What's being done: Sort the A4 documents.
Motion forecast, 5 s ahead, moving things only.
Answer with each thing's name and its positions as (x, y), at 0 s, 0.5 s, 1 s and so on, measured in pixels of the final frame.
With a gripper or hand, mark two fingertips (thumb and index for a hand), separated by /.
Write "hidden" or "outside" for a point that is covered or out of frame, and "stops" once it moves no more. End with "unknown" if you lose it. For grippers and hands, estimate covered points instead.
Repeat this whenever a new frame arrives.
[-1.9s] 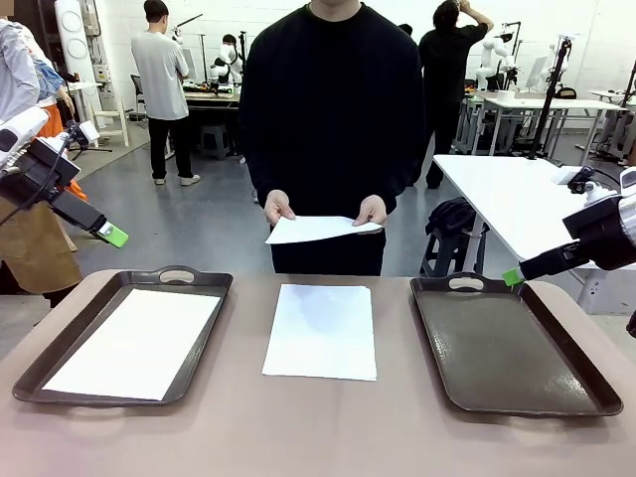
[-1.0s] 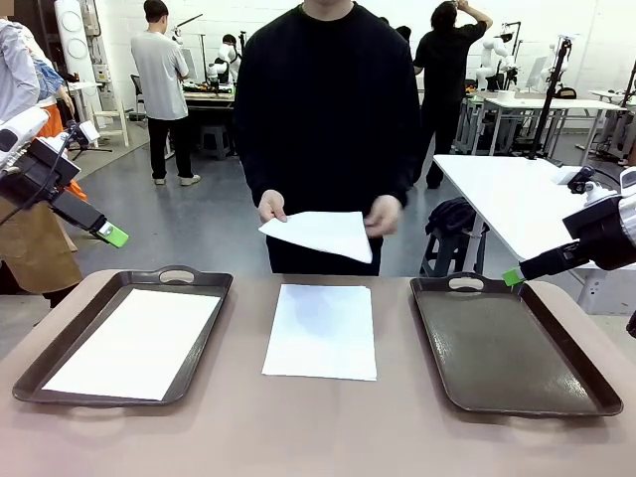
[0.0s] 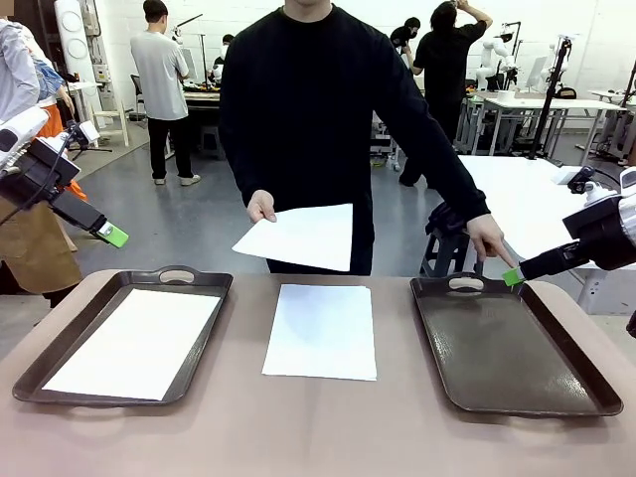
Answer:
white A4 sheet: (304, 236) (304, 235) (309, 232) (312, 233) (316, 239) (320, 246) (322, 250) stops
hand on the left: (273, 221)/(262, 227) (279, 217)/(268, 223) (283, 215)/(272, 221) (285, 215)/(274, 222) (288, 219)/(277, 226) (290, 225)/(279, 232) stops
hand on the right: (483, 258)/(515, 267) (492, 263)/(519, 269) (495, 265)/(522, 272) (495, 265)/(521, 272) (494, 264)/(520, 271) (492, 264)/(517, 272) (489, 264)/(513, 272) (486, 264)/(511, 272) stops
robot's right gripper: (534, 272)/(506, 279) (534, 272)/(506, 279) (511, 293)/(483, 290) (441, 309)/(418, 279) (390, 294)/(381, 254) (368, 288)/(362, 248) (355, 278)/(354, 238) (348, 271)/(351, 232) (346, 266)/(346, 244) (346, 257)/(346, 255) (348, 255)/(348, 255)

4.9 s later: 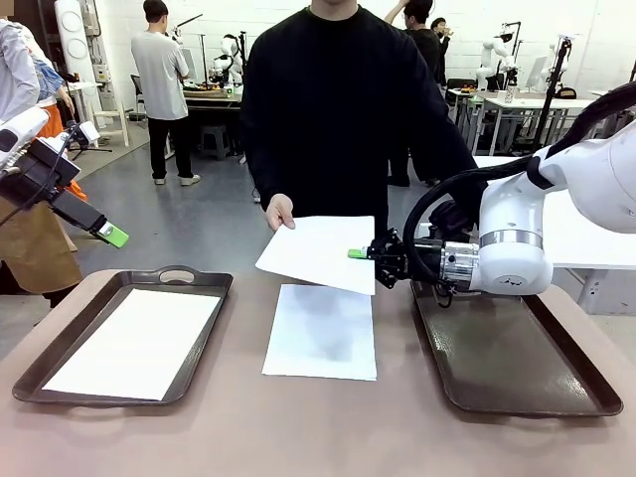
white A4 sheet: (324, 251) (321, 255) (326, 262) (334, 268) (333, 268) (359, 260) (400, 259) (429, 268) (444, 283) (465, 304) (481, 323)
hand on the left: (293, 228)/(281, 235) (292, 229)/(281, 236) (286, 242)/(279, 249) (277, 258)/(278, 264) (268, 266)/(261, 273) stops
hand on the right: (485, 265)/(510, 273) (470, 271)/(495, 280) (466, 271)/(492, 281) (465, 271)/(492, 281) (463, 269)/(491, 281) (461, 267)/(489, 281) (464, 266)/(491, 279) (468, 265)/(493, 277) stops
robot's right gripper: (348, 256)/(348, 255) (347, 256)/(347, 256) (347, 257)/(347, 256) (347, 257)/(347, 256) (347, 257)/(347, 256) (362, 248)/(362, 248) (422, 243)/(422, 243) (450, 245)/(450, 244) (460, 261)/(460, 261) (484, 288)/(484, 287) (493, 307)/(493, 306)

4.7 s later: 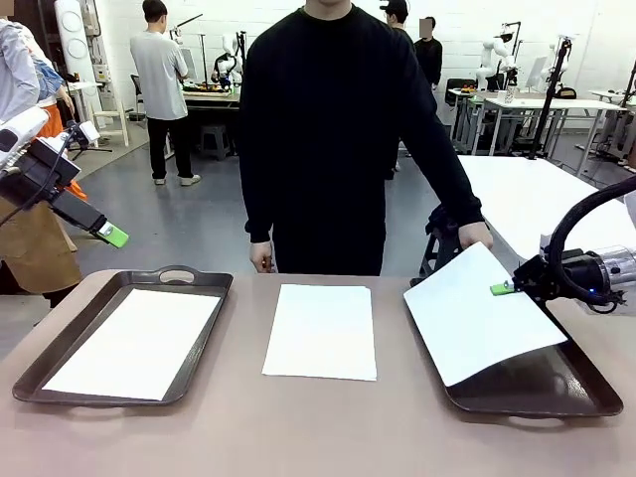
white A4 sheet: (475, 313) (485, 330) (495, 334) stops
hand on the right: (471, 265)/(496, 275) (471, 265)/(496, 274) (470, 264)/(496, 274) (469, 263)/(495, 274) (469, 262)/(495, 275) (468, 261)/(496, 276) (439, 262)/(459, 274) (403, 262)/(414, 272) (381, 263)/(386, 271) stops
robot's right gripper: (491, 292)/(491, 292) (499, 316)/(499, 315) (516, 322)/(515, 322) (510, 323)/(510, 323) (516, 323)/(510, 317) (533, 323)/(514, 310) (554, 313)/(528, 300) stops

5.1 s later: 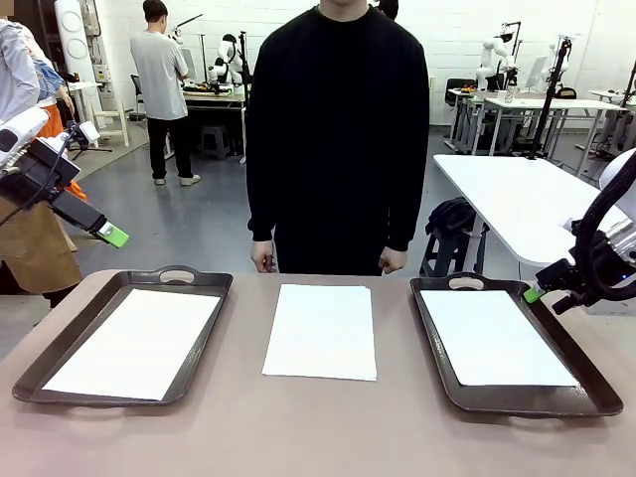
white A4 sheet: (322, 331) (322, 331) (322, 331) (322, 331) (322, 331) (322, 331) (322, 331) (322, 331) (322, 331) (323, 329) (317, 289)
hand on the left: (270, 268)/(264, 273) (271, 269)/(265, 273) (271, 269)/(265, 273) (271, 269)/(265, 273) (272, 270)/(266, 274) (272, 270)/(266, 274) (273, 270)/(268, 274) (276, 267)/(274, 273) (289, 284)/(277, 294) (294, 284)/(284, 291) (287, 258)/(277, 265)
hand on the right: (381, 265)/(386, 272) (381, 265)/(386, 272) (382, 265)/(387, 272) (383, 265)/(388, 272) (382, 266)/(387, 273) (382, 266)/(387, 274) (380, 266)/(385, 274) (375, 262)/(377, 271) (363, 277)/(373, 295) (363, 277)/(372, 294) (353, 257)/(365, 268)
robot's right gripper: (554, 310)/(528, 298) (521, 245)/(507, 235) (480, 221)/(483, 220) (481, 221)/(488, 230) (482, 237)/(489, 246) stops

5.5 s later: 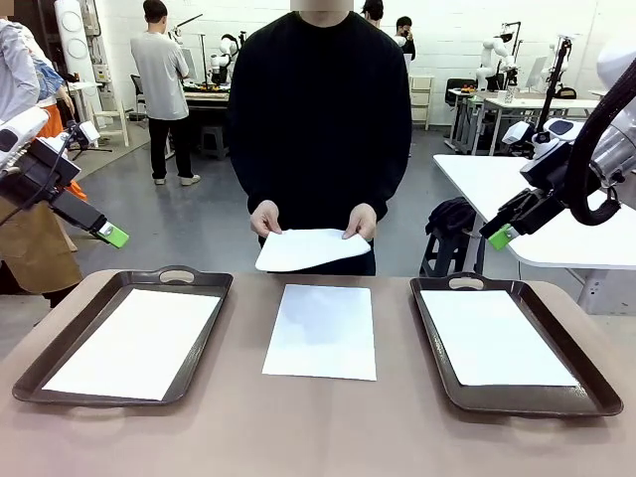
white A4 sheet: (310, 248) (313, 242) (315, 236) (316, 231) (314, 233) (311, 235) (321, 230) (329, 226) stops
hand on the left: (280, 233)/(270, 238) (284, 227)/(274, 233) (288, 220)/(277, 228) (282, 219)/(269, 228) (235, 237)/(215, 249) (187, 254)/(161, 270) (185, 254)/(157, 271) (193, 252)/(164, 269) (199, 251)/(169, 267) stops
hand on the right: (344, 237)/(358, 241) (346, 233)/(360, 237) (349, 228)/(363, 232) (350, 225)/(364, 229) (347, 225)/(361, 229) (344, 225)/(357, 229) (352, 221)/(367, 226) (360, 219)/(376, 224) stops
robot's left gripper: (124, 243)/(115, 239) (124, 243)/(115, 239) (124, 243)/(115, 239) (124, 243)/(115, 239) (124, 243)/(115, 239) (124, 243)/(115, 239) (124, 243)/(115, 239) (124, 243)/(115, 239) (133, 238)/(125, 238) (178, 218)/(178, 233) (223, 223)/(221, 252)

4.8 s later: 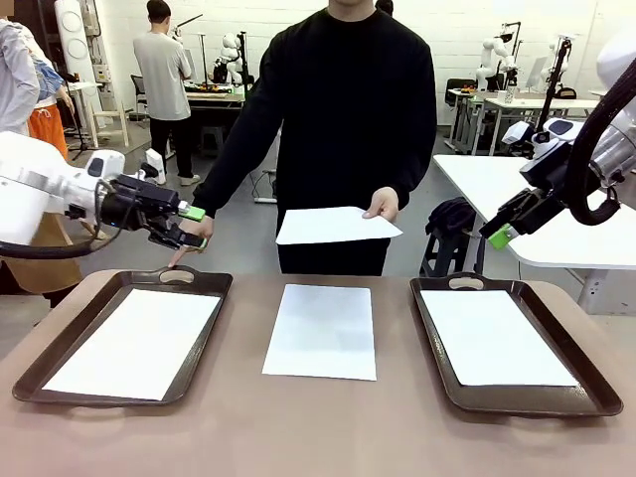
white A4 sheet: (334, 225) (332, 224) (331, 226) (330, 226) (331, 228) (332, 231) (332, 234) (333, 236) (328, 246) (320, 253) (319, 250)
hand on the right: (364, 217)/(381, 223) (362, 216)/(379, 222) (360, 217)/(377, 223) (360, 217)/(377, 223) (361, 219)/(377, 225) (362, 219)/(379, 226) (364, 219)/(380, 227) (365, 219)/(381, 227) (370, 225)/(381, 233) (375, 246)/(378, 252) (377, 262)/(381, 269)
robot's left gripper: (205, 219)/(206, 244) (248, 222)/(243, 256) (271, 214)/(268, 250) (289, 211)/(287, 248) (297, 209)/(296, 245) (303, 216)/(303, 234) (304, 226)/(304, 227) stops

